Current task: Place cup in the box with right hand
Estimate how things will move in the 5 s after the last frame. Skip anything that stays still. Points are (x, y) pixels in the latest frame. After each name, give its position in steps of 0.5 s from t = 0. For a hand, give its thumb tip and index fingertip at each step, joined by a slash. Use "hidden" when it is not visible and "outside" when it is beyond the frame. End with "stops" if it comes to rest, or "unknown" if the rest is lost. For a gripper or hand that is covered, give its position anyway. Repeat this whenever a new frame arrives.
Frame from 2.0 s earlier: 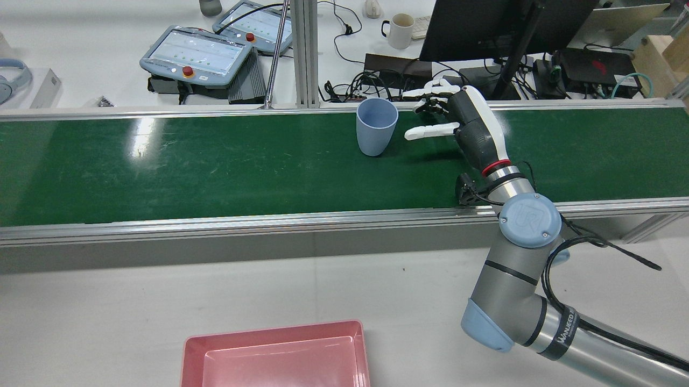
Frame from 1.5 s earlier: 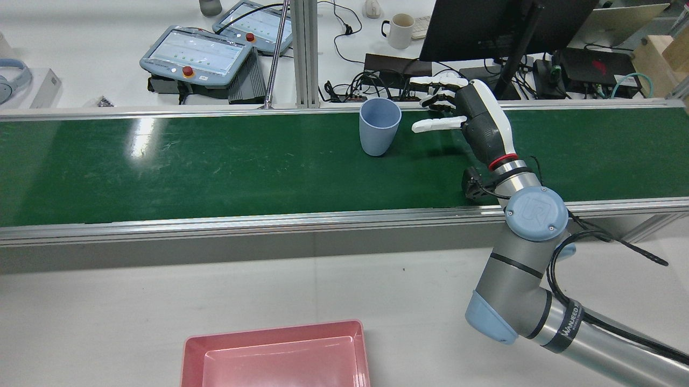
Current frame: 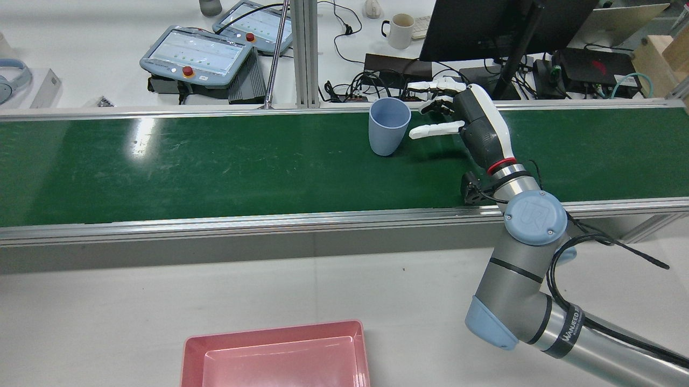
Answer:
light blue cup: (389, 126) (392, 126) (395, 126) (398, 126) (401, 126) (403, 126) (406, 126) (409, 126) (412, 125) stops

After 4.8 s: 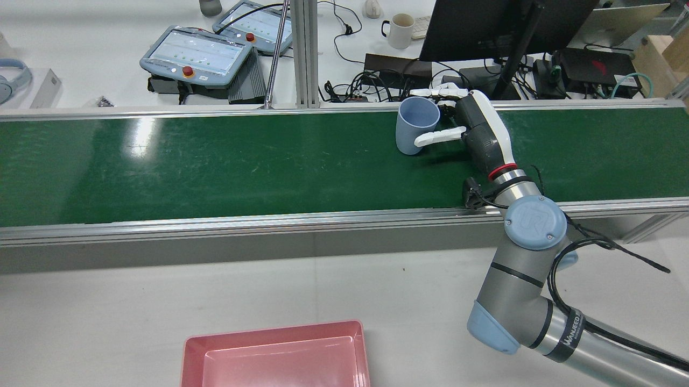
light blue cup: (417, 125) (419, 125) (422, 125) (424, 125) (426, 125) (429, 124) (430, 122) (428, 116) (418, 114) (394, 123) (357, 188)
robot hand: (416, 143)/(410, 92) (418, 141)/(412, 94) (417, 141)/(413, 94) (416, 142)/(413, 94) (416, 143)/(415, 95) (420, 151)/(425, 96) (419, 157)/(425, 95) (413, 146)/(417, 91) (403, 145)/(406, 88) (380, 158)/(382, 97) (345, 230)/(336, 162)

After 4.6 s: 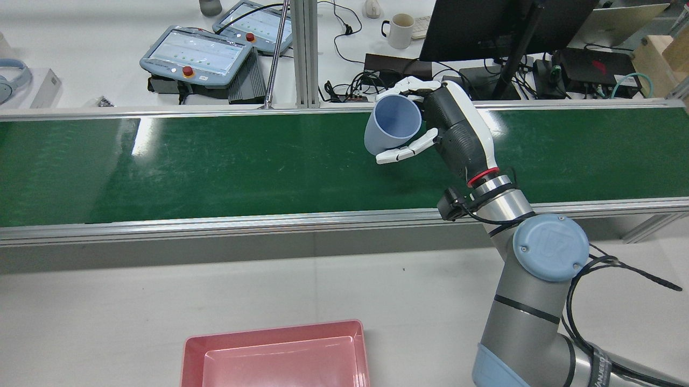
light blue cup: (391, 125) (350, 200) (325, 268) (326, 315) (322, 328) (309, 335) (296, 342) (277, 354) (250, 371) (225, 386) hidden
robot hand: (377, 160)/(378, 98) (339, 243)/(328, 174) (316, 315)/(296, 243) (320, 363)/(295, 291) (319, 374)/(293, 304) (310, 379)/(282, 308) (302, 384)/(270, 312) (326, 349)/(291, 282) (393, 260)/(355, 207) (454, 177)/(413, 138) (489, 131)/(455, 100)

